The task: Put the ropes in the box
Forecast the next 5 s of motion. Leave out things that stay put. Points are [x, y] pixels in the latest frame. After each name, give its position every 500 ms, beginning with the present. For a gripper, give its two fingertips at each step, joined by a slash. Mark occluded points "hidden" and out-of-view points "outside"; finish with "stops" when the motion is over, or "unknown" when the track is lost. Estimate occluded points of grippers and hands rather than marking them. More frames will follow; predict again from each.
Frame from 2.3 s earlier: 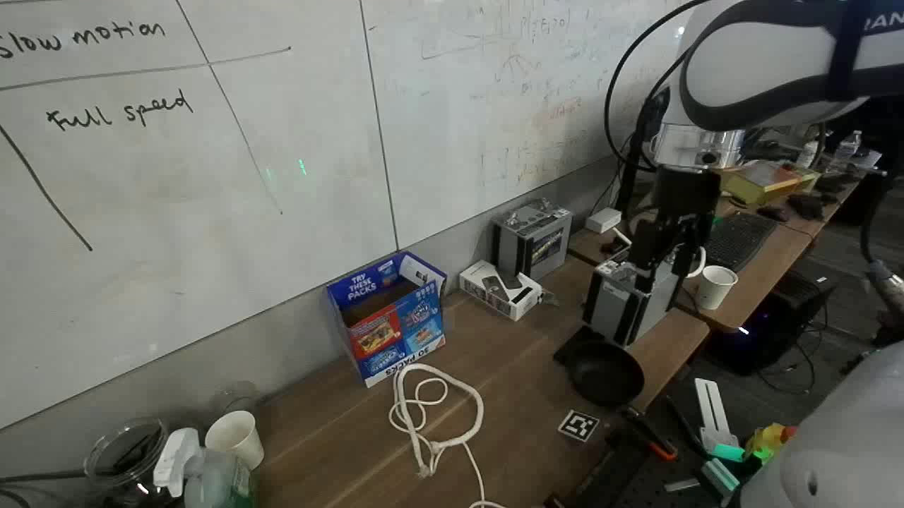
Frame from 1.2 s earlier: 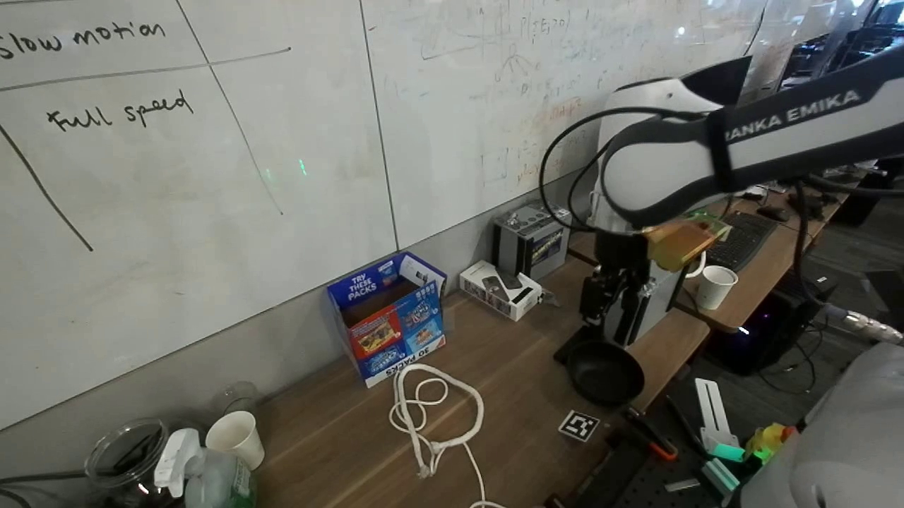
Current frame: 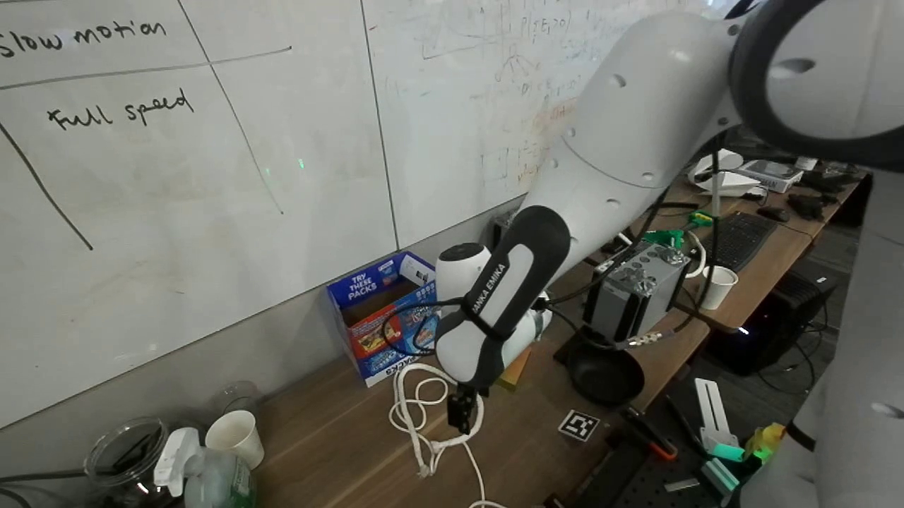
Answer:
gripper: [484, 395]/[467, 430] [452, 389]/[435, 419] [435, 394]/[418, 422] [424, 394]/[407, 421] [426, 396]/[409, 422] [425, 399]/[408, 425] [420, 403]/[403, 429] [416, 409]/[400, 436] [414, 419]/[400, 449] stops

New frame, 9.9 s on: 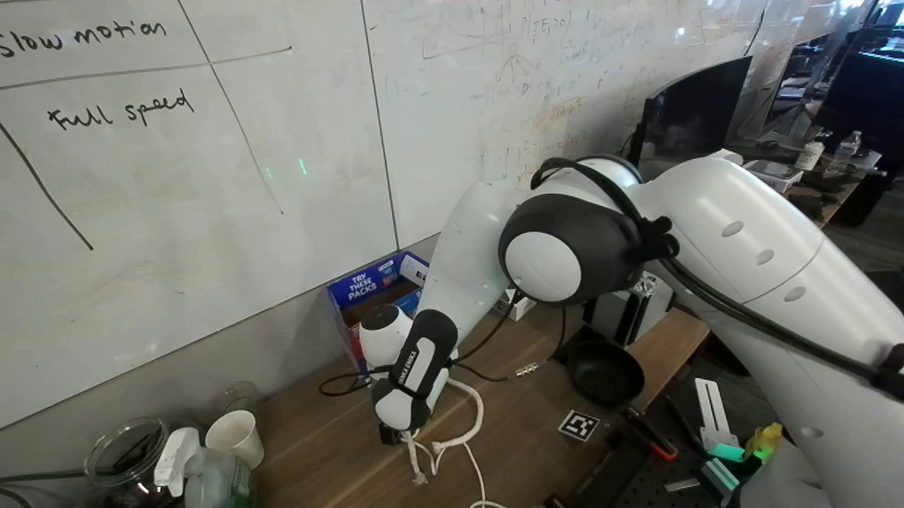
tangled white ropes: [435, 428] [438, 424] [441, 418] [444, 412] [442, 399] [426, 365] [400, 336] [404, 319] [415, 320] [422, 331] [428, 344]
gripper: [409, 408]/[397, 441] [407, 414]/[402, 427] [414, 410]/[412, 415] [414, 370]/[412, 375] [408, 326]/[405, 331] [399, 278]/[395, 282] [377, 237]/[372, 240] [370, 203]/[365, 207] [379, 212]/[375, 215] [392, 254]/[388, 256] [407, 291]/[403, 294]

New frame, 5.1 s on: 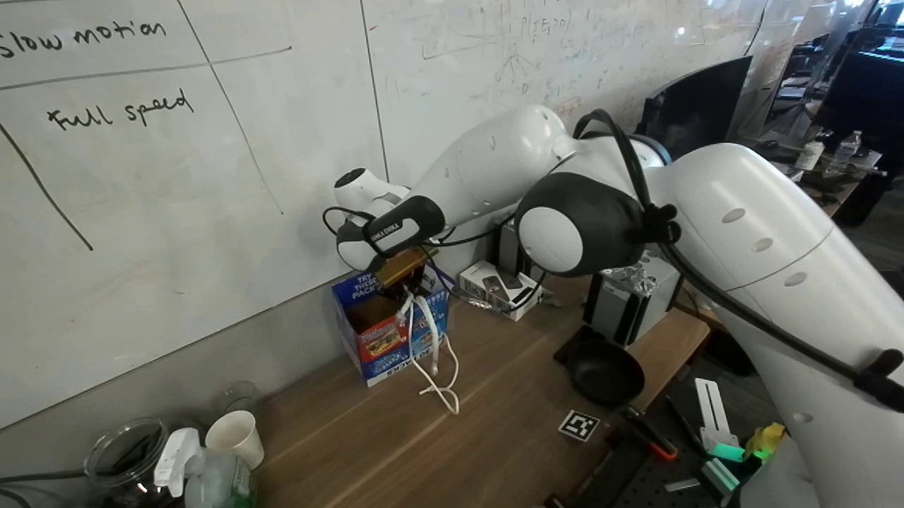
gripper: [415, 298]/[412, 301] [433, 309]/[429, 312] [420, 302]/[416, 305] [408, 312]/[404, 315] [405, 327]/[401, 329] [406, 326]/[397, 331] [410, 318]/[385, 331] [397, 286]/[367, 301] [404, 259]/[373, 276] [435, 260]/[404, 277] [479, 305]/[450, 326]

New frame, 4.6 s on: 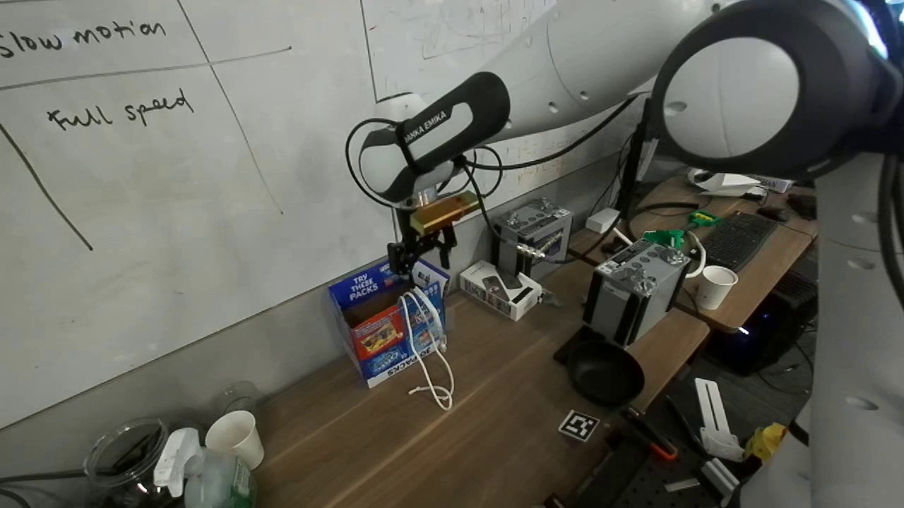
gripper: [445, 267]/[414, 285] [485, 316]/[458, 337] [490, 346]/[467, 370] [474, 369]/[453, 394] [468, 374]/[447, 397] [464, 381]/[443, 403] [457, 386]/[436, 408] [453, 386]/[432, 408] [450, 384]/[430, 406] [450, 384]/[430, 405] [446, 388]/[437, 397]

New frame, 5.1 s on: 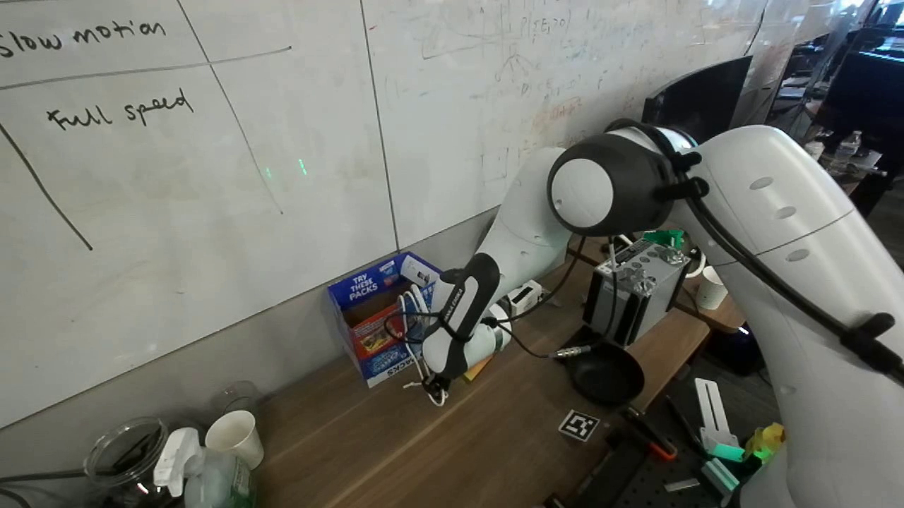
tangled white ropes: [424, 339] [423, 337] [417, 328] [412, 316] [409, 307] [409, 303] [409, 302] [409, 304] [410, 306] stops
gripper: [444, 389]/[437, 397] [439, 392]/[436, 395] [428, 353]/[424, 356] [409, 299]/[404, 302] [394, 274]/[389, 277] [382, 246]/[377, 249] [390, 262]/[385, 264] [399, 271]/[395, 274] [403, 270]/[395, 275] [412, 257]/[389, 271] [432, 251]/[403, 268]

